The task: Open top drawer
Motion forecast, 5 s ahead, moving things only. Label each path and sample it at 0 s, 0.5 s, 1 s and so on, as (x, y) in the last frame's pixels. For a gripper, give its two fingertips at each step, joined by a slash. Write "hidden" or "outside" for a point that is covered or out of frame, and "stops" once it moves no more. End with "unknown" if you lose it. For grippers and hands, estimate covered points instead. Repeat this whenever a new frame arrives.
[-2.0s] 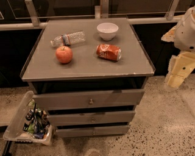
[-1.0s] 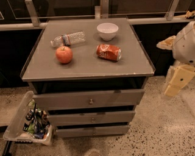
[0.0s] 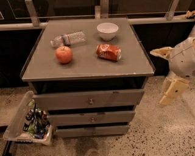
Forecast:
robot gripper: (150, 53)/(160, 106) (141, 64)/(150, 113) (135, 75)/(142, 119) (131, 80)/(139, 122) (131, 81)/(135, 122) (130, 82)/(130, 121) (129, 83)/(126, 119) (124, 80)/(121, 116) (119, 80)/(118, 115) (115, 82)/(117, 115) (115, 85)/(116, 113)

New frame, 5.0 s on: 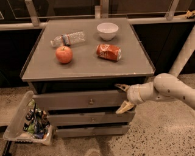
gray top drawer: (90, 96) (90, 96) (89, 97) (89, 99) (89, 99) (89, 99) (89, 99) (89, 98) (89, 98) (89, 98) (89, 100)
robot gripper: (115, 85)/(116, 113) (114, 87)/(114, 103) (114, 89)/(114, 100) (114, 93)/(115, 101) (114, 94)/(115, 101) (114, 94)/(115, 103) (115, 94)/(116, 111) (119, 85)/(121, 122) (117, 87)/(119, 121) (116, 89)/(117, 116) (115, 94)/(116, 110)

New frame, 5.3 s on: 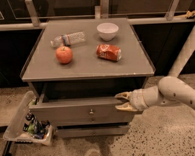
gray top drawer: (89, 101) (88, 102) (88, 102) (88, 102) (88, 103) (88, 104) (88, 105) (88, 105) (88, 106) (88, 105) (88, 107)
robot gripper: (115, 97)/(115, 107) (114, 98)/(115, 108) (114, 99)/(115, 108) (114, 100)/(115, 110) (115, 101)/(115, 112) (115, 102)/(116, 114) (116, 104)/(116, 116) (116, 106)/(117, 117) (116, 106)/(117, 118) (116, 106)/(117, 117) (116, 107)/(119, 126)

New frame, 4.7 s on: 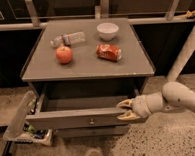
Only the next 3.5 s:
gray top drawer: (88, 105) (88, 107) (88, 109) (88, 110) (88, 112) (88, 113) stops
robot gripper: (116, 106)/(117, 117) (118, 107)/(120, 128) (121, 106)/(123, 134) (121, 112)/(123, 132) (121, 119)/(123, 131) (121, 123)/(123, 131) (121, 124)/(123, 132) (124, 111)/(132, 149)

